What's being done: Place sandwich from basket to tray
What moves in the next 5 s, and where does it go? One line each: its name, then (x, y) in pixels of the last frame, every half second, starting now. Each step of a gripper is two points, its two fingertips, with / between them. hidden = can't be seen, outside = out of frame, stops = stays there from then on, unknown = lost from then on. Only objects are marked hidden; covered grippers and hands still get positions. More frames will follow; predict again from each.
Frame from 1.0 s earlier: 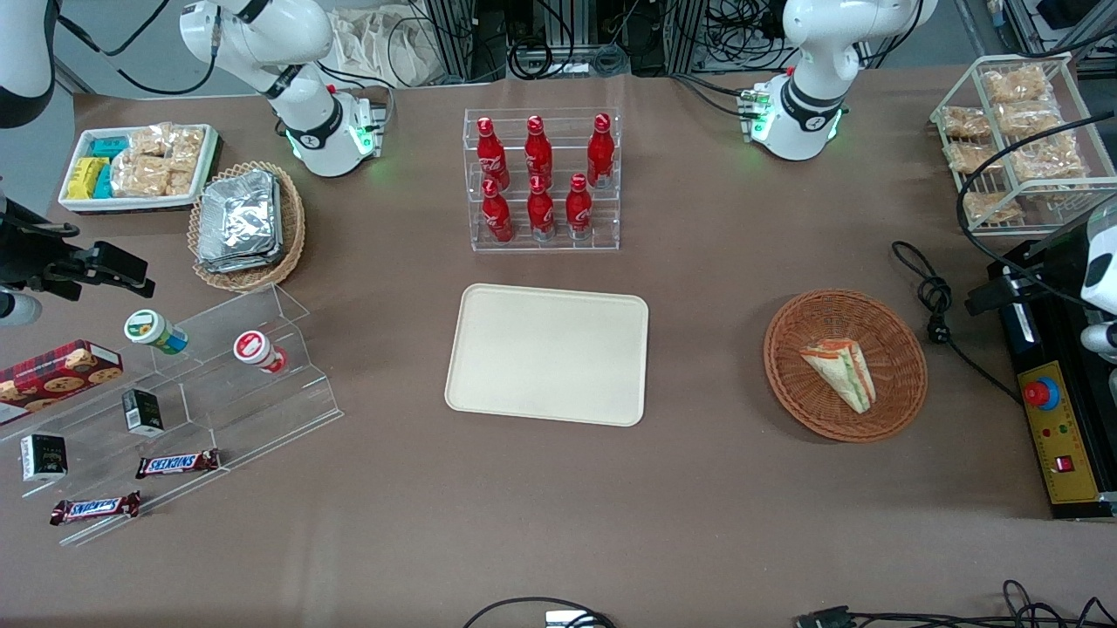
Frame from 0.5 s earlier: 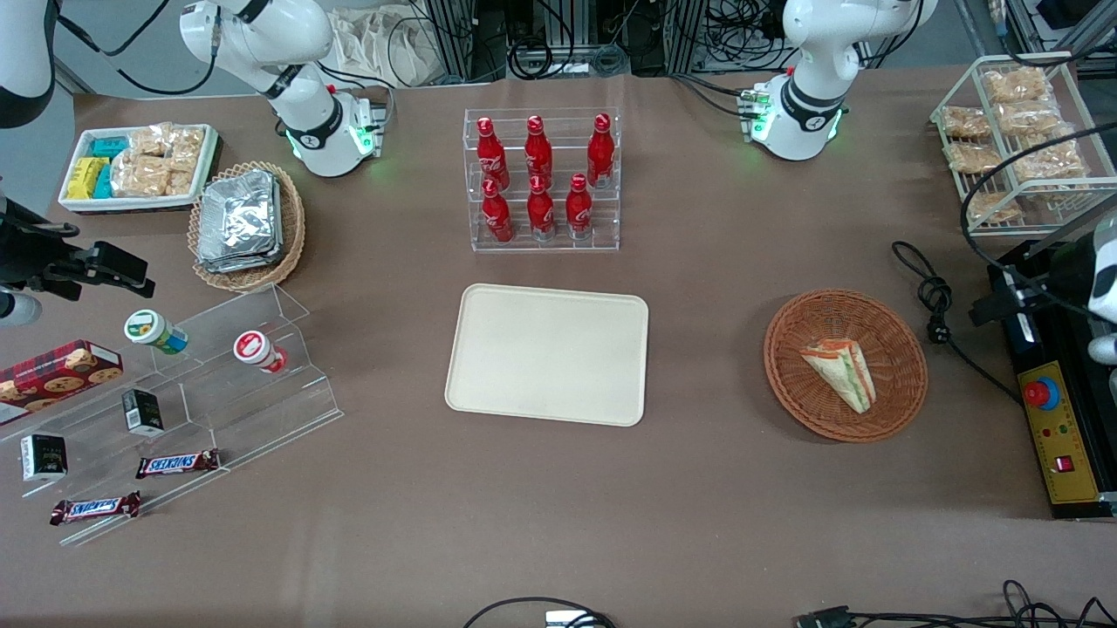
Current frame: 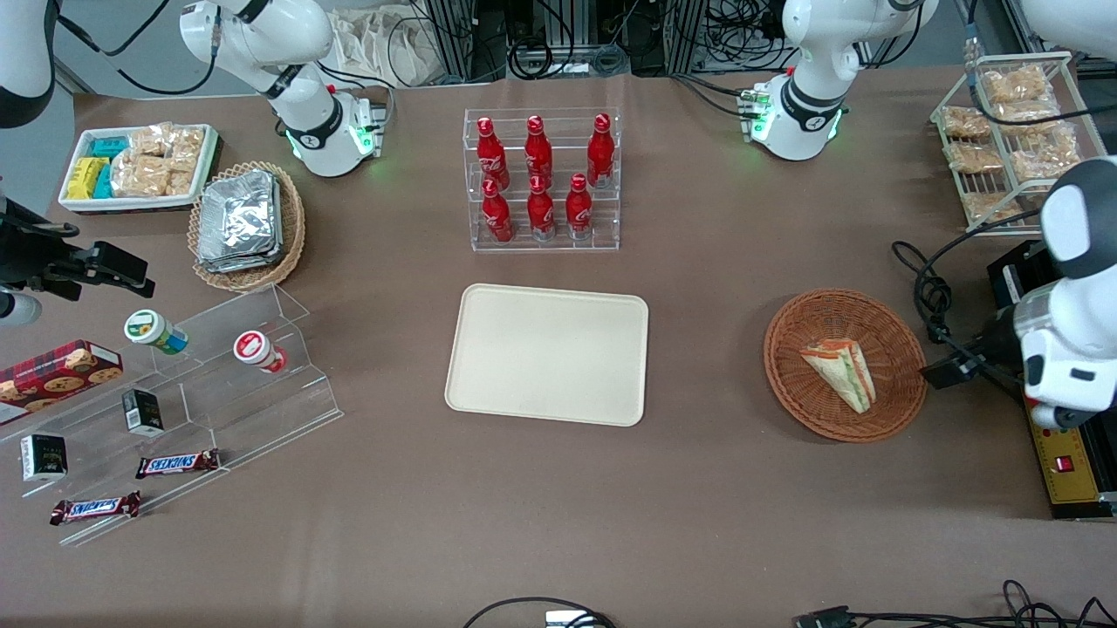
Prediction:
wrapped triangular sandwich: (841, 372) (841, 372) (841, 372) (841, 372) (841, 372) (841, 372) (843, 372) (856, 373) (886, 365) (782, 369) hidden
gripper: (926, 375)/(974, 343) (913, 392)/(947, 348) (907, 397)/(935, 350) (900, 407)/(922, 358) (877, 412)/(893, 364) (845, 383)/(862, 339) (837, 379)/(860, 340) (849, 383)/(858, 367) (893, 363)/(900, 358) (790, 360)/(799, 359) (643, 359)/(650, 359)

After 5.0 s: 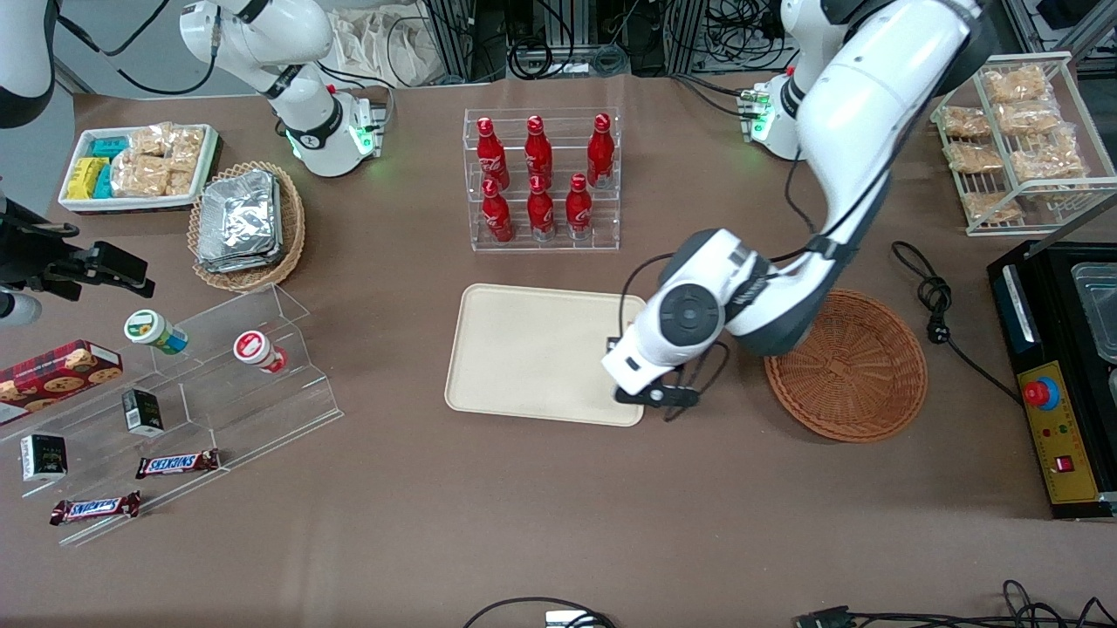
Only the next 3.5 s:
gripper: (636, 356)/(644, 356) (614, 345)/(622, 345) (610, 358)/(626, 358) (621, 343)/(673, 339) (738, 305)/(798, 299) (918, 307)/(981, 286) (963, 315)/(1023, 295) (949, 309)/(1013, 296)

